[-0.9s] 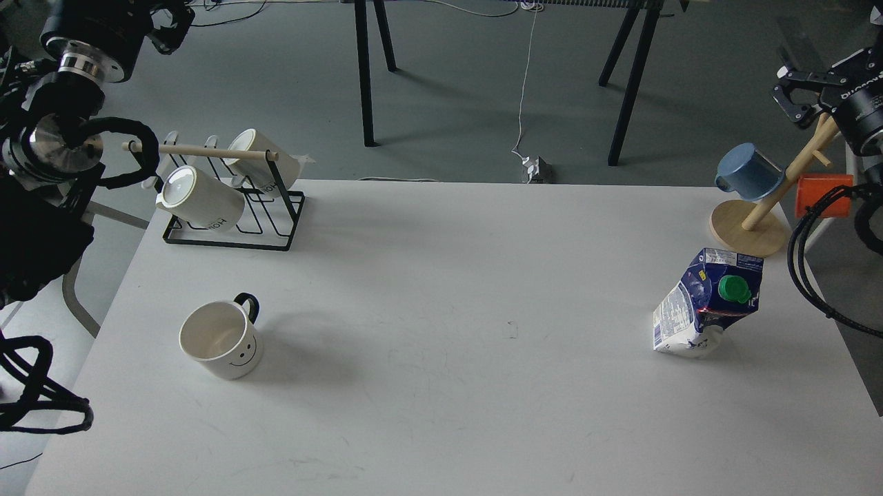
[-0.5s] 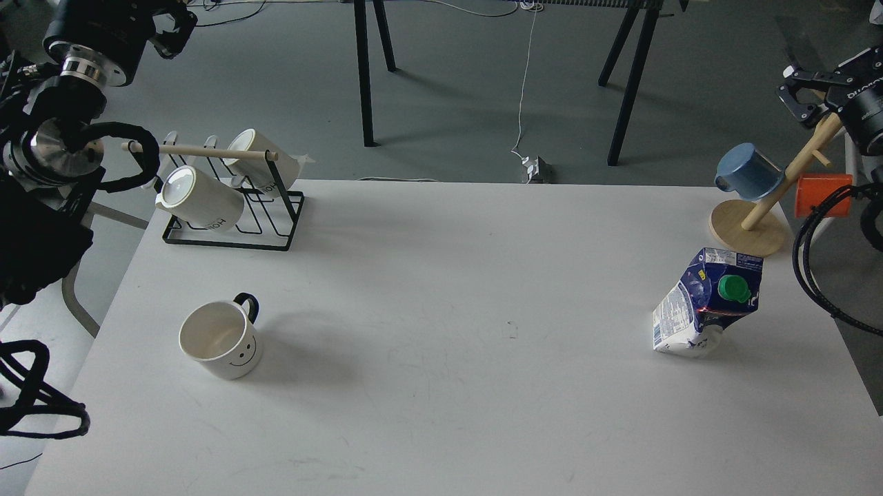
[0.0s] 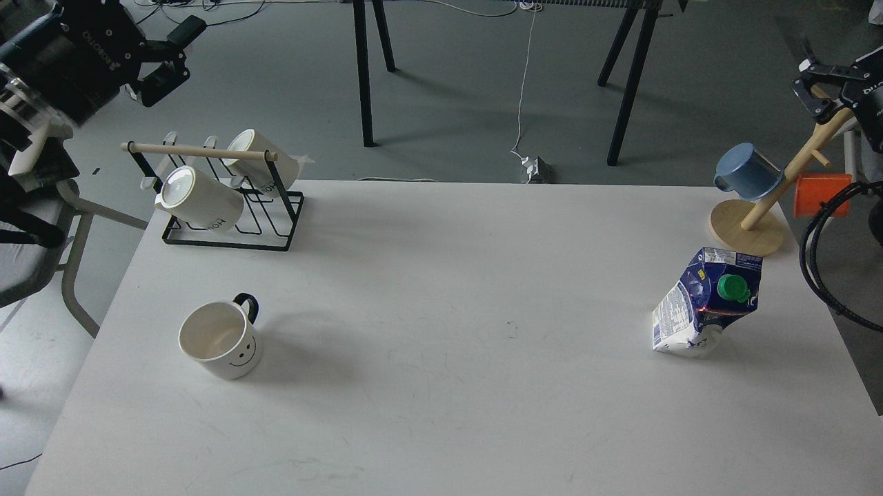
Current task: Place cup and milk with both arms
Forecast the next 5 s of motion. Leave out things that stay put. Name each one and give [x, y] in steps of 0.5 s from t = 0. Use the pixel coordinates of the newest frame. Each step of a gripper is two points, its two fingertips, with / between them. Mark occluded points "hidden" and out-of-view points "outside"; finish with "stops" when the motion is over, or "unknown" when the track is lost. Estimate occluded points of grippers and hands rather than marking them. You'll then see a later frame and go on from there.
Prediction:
white smiley mug with black handle: [222, 339] [222, 339] [222, 339] [225, 336] [237, 322] [250, 308] [365, 280] [486, 341] [513, 361] stops
robot's left gripper: outside/[203, 44] [224, 178]/[199, 197] [217, 294]/[179, 276] [209, 325]/[178, 309] [212, 336]/[200, 329] [212, 314]/[211, 314] [339, 240]/[338, 239] [482, 317]/[481, 316] [501, 339]/[492, 329] [506, 333]/[483, 310] [445, 82]/[409, 103]
robot's right gripper: outside/[808, 49] outside/[800, 50] outside/[810, 51] outside/[814, 52] outside/[808, 54] outside/[810, 59] outside/[837, 64] outside/[879, 51] outside/[879, 64] outside outside

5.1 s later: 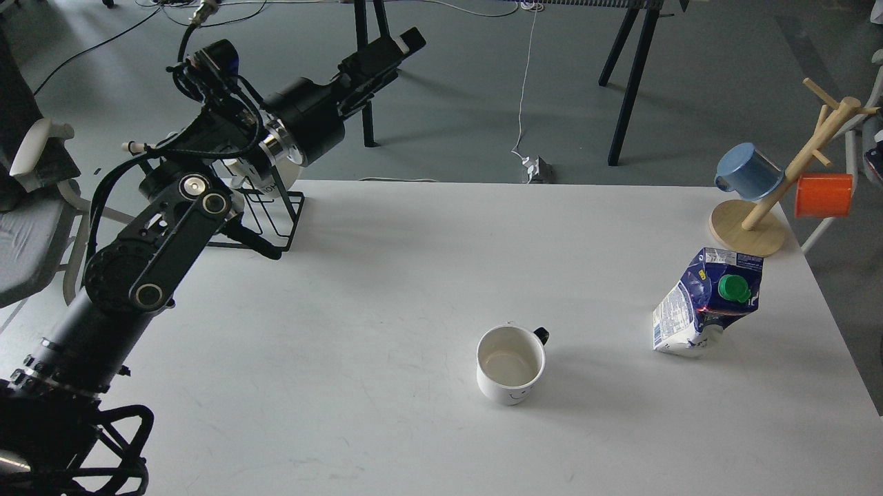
white smiley mug with black handle: [510, 364] [510, 364] [510, 364] [510, 364] [510, 364] [510, 364] [510, 364] [509, 365] [501, 369] [497, 372] [493, 375]
blue and white milk carton: [705, 303] [705, 303] [705, 303] [705, 303] [705, 303] [705, 303] [686, 303] [596, 330] [561, 328] stops
robot's left gripper: [400, 31]/[380, 72] outside/[206, 40] outside/[183, 43] outside/[157, 42] outside/[144, 41] outside/[144, 41] outside/[137, 42] outside/[131, 46] stops
robot's right gripper: outside/[882, 127] outside/[827, 287] [817, 377]/[745, 388] [744, 359]/[680, 367] [746, 342]/[681, 349] [733, 316]/[680, 322] [697, 313]/[677, 315] [601, 336]/[581, 343] [572, 333]/[543, 345] [586, 342]/[534, 364] [590, 353]/[535, 376]

